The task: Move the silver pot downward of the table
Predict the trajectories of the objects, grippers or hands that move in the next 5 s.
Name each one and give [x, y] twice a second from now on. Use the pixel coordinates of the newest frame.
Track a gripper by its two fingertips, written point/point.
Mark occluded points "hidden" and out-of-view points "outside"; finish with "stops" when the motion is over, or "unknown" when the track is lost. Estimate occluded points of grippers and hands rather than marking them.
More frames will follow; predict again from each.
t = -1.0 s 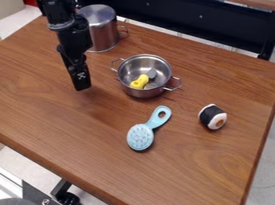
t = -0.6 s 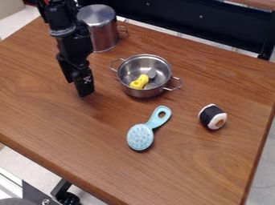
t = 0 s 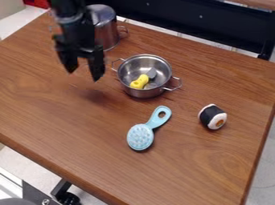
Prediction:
shallow silver pot: [145, 76] [145, 76] [145, 76] [145, 76] [144, 76] [134, 78] [119, 80] [104, 84] [96, 91] [88, 98] [82, 102]
yellow-handled toy spatula: [143, 80] [143, 80] [143, 80] [143, 80] [142, 80] [133, 82] [118, 84] [104, 87] [96, 95] [88, 102] [83, 106]
black robot gripper: [71, 73]/[96, 81] [85, 67]/[114, 71] [97, 73]/[128, 72] [102, 83]/[130, 80] [109, 89]/[125, 86] [106, 90]/[114, 88] [91, 91]/[99, 90] [77, 93]/[84, 93] [67, 98]/[77, 98] [57, 103]/[69, 102] [49, 107]/[71, 106]

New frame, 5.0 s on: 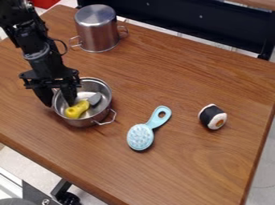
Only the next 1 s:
black robot gripper: [49, 107]/[71, 106] [43, 96]/[72, 94] [40, 82]/[73, 80]

